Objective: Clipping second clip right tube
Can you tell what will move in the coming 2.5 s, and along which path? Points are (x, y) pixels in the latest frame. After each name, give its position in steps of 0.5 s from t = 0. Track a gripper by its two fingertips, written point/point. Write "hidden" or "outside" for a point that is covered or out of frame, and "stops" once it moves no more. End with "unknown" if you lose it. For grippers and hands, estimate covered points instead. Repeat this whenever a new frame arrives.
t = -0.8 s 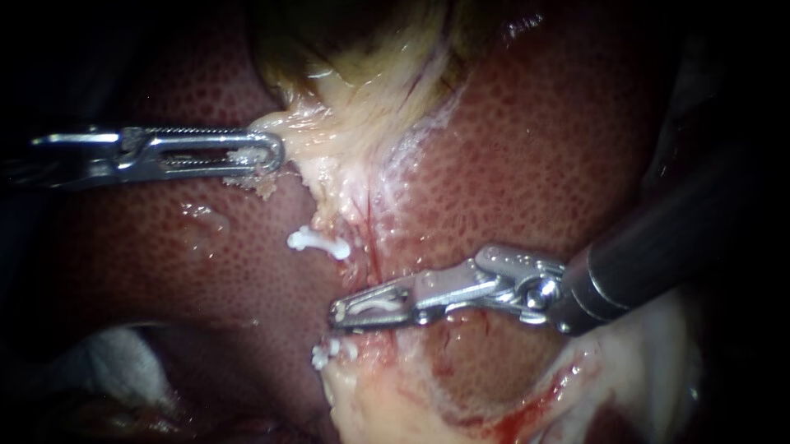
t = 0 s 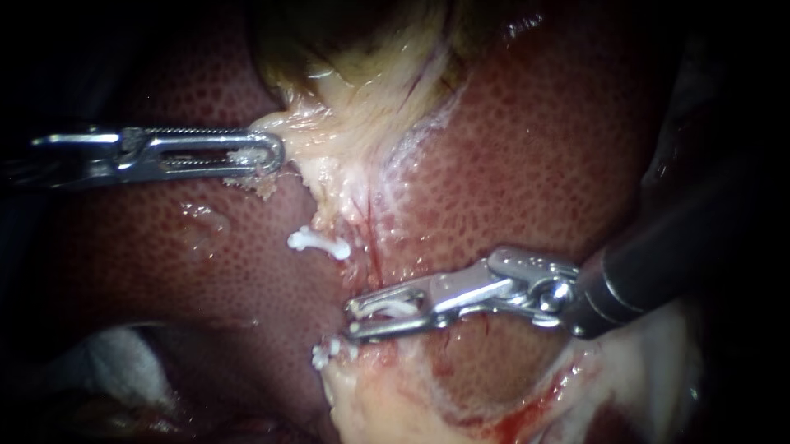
white surgical clip: (389, 313) (433, 294) (420, 281) (385, 295) (375, 306) (363, 317)
right gripper: (348, 306)/(349, 333) (390, 277)/(395, 324) (384, 262)/(382, 312) (350, 275)/(348, 324) (339, 289)/(335, 336) (326, 313)/(327, 335)

